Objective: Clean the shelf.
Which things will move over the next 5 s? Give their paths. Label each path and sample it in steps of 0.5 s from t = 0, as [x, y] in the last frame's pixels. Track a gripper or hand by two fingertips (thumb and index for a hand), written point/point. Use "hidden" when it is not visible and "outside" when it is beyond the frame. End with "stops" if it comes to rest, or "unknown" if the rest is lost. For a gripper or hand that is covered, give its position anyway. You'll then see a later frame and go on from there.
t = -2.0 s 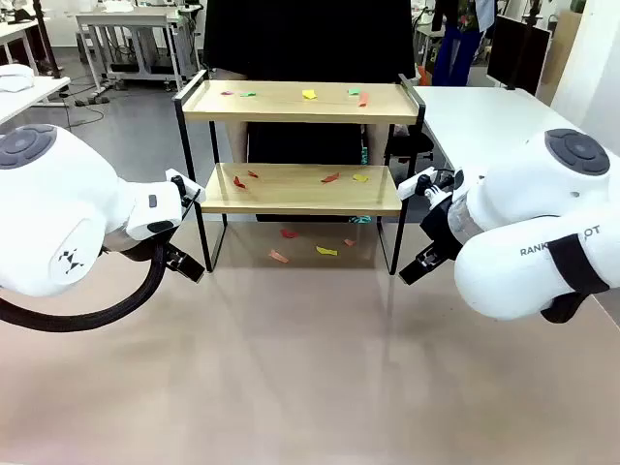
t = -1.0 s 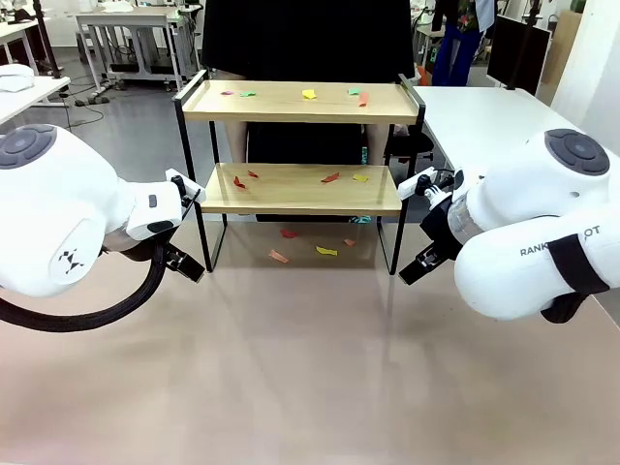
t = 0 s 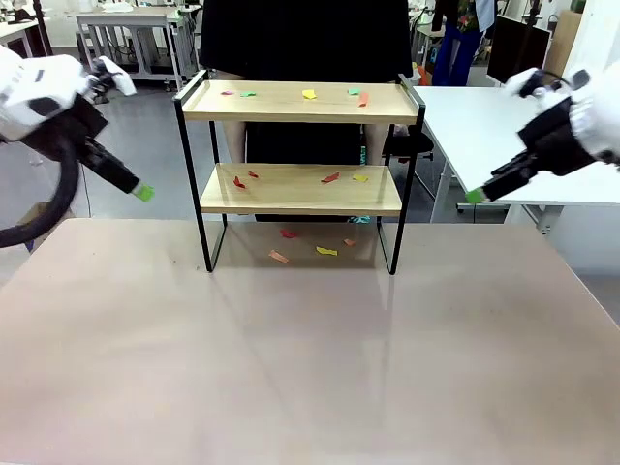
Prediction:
turquoise microfiber duster: [360, 201] [360, 201] [361, 201] [361, 201] [361, 201] [362, 201] [362, 201] [362, 201] [363, 200] [402, 148] [447, 123]
hand on the right: outside outside outside outside outside outside outside outside outside [397, 134]/[412, 147] [427, 101]/[454, 109]
robot's left gripper: [145, 197]/[125, 174] [100, 198]/[104, 175] [100, 200]/[104, 178] [100, 196]/[103, 177] [98, 180]/[105, 164] [96, 178]/[106, 157] [100, 176]/[110, 154] [87, 164]/[99, 142] stops
robot's right gripper: [495, 179]/[473, 198] [516, 185]/[511, 207] [514, 192]/[508, 212] [519, 192]/[514, 211] [523, 176]/[521, 191] [527, 171]/[526, 183] [534, 168]/[534, 179] [541, 160]/[542, 171] stops

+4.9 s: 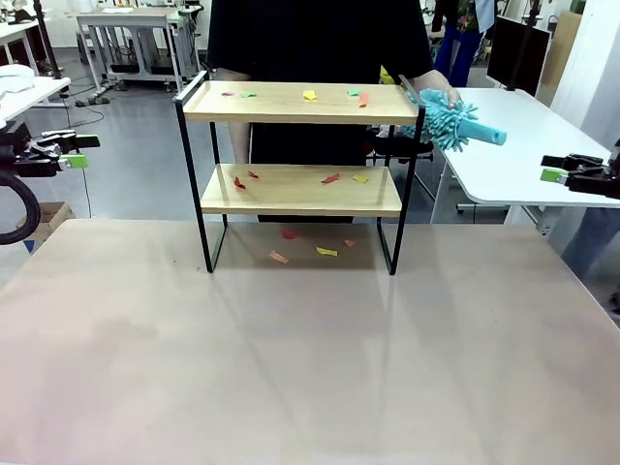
robot's right gripper: [541, 161]/[542, 172] [541, 161]/[542, 172] [541, 161]/[542, 172] [553, 124]/[549, 131] [556, 79]/[531, 77] [529, 110]/[489, 107] [527, 110]/[489, 106] [511, 121]/[473, 123] [504, 136]/[466, 137] [493, 142]/[466, 142] [492, 149]/[472, 149]

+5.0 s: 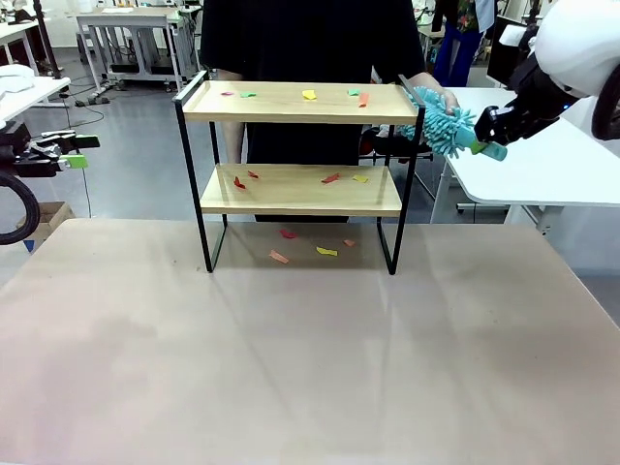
turquoise microfiber duster: [446, 127] [449, 127] [449, 132] [449, 136] [449, 135] [451, 135] [509, 139] [545, 180] [526, 269] [492, 319] [483, 325]
hand on the right: [421, 100]/[450, 113] [422, 100]/[450, 112] [425, 79]/[442, 88] [414, 82]/[423, 89] [363, 163]/[373, 171] outside outside outside outside outside outside
robot's right gripper: [492, 149]/[472, 149] [485, 152]/[479, 152] [486, 148]/[480, 148] [485, 153]/[480, 153] [485, 153]/[480, 153] [491, 153]/[485, 153] [580, 148]/[574, 149] outside outside outside [618, 290]/outside

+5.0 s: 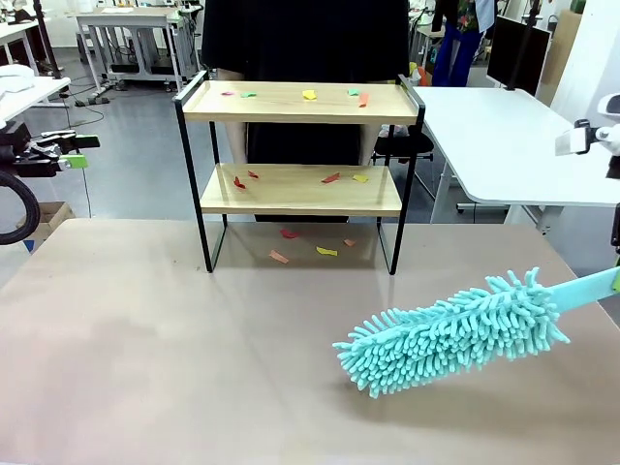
turquoise microfiber duster: [483, 325] [483, 325] [483, 325] [483, 325] [483, 325] [445, 315] [397, 303] [349, 291] [344, 289] [323, 287] [298, 282]
robot's right gripper: [618, 290]/outside [618, 290]/outside [618, 290]/outside [618, 290]/outside [618, 290]/outside [592, 282]/[596, 285] [508, 299]/[507, 301] [436, 317]/[432, 318] [437, 316]/[433, 318] [396, 313]/[390, 314] [348, 322]/[341, 322]

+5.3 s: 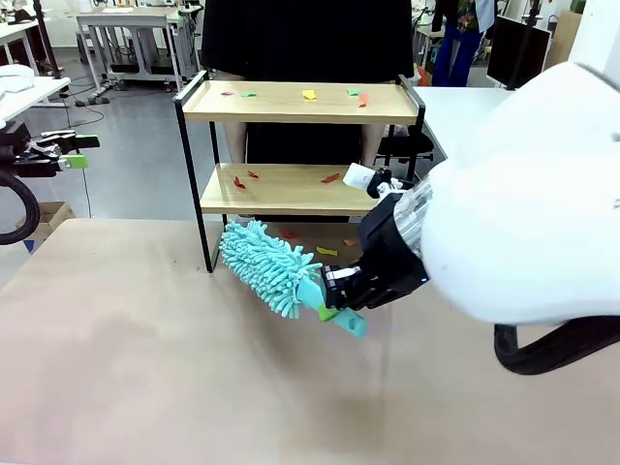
turquoise microfiber duster: [286, 277] [264, 272] [258, 271] [253, 270] [251, 261] [249, 253] [241, 254] [231, 257] [225, 259] [227, 258] hidden
robot's right gripper: [326, 317]/[318, 316] [282, 311]/[275, 310] [283, 312]/[276, 311] [271, 311]/[264, 310] [278, 294]/[272, 291] [256, 283]/[248, 280] [236, 294]/[228, 292] [217, 305]/[210, 302] [210, 292]/[203, 289] [217, 291]/[211, 289] [246, 278]/[239, 276]

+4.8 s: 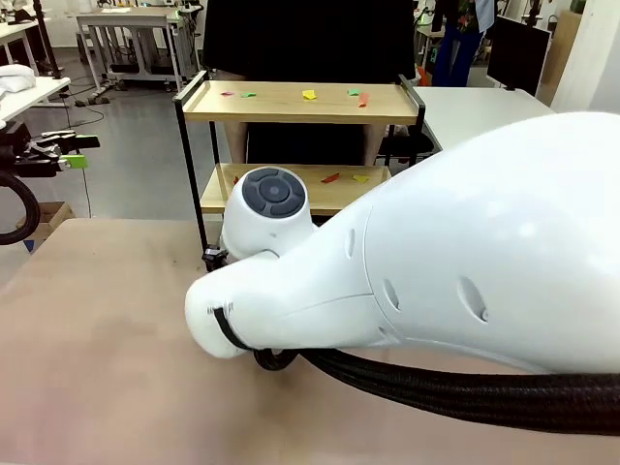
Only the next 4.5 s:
turquoise microfiber duster: hidden hidden hidden hidden hidden hidden hidden hidden [371, 242] [347, 243]
robot's right gripper: [236, 280]/[230, 277] [259, 277]/[253, 275] [289, 276]/[283, 275] [311, 281]/[305, 280] [352, 275]/[346, 275] [387, 277]/[380, 277] [389, 265]/[383, 266] [387, 268]/[381, 268] [381, 264]/[375, 265] [371, 271]/[365, 273]

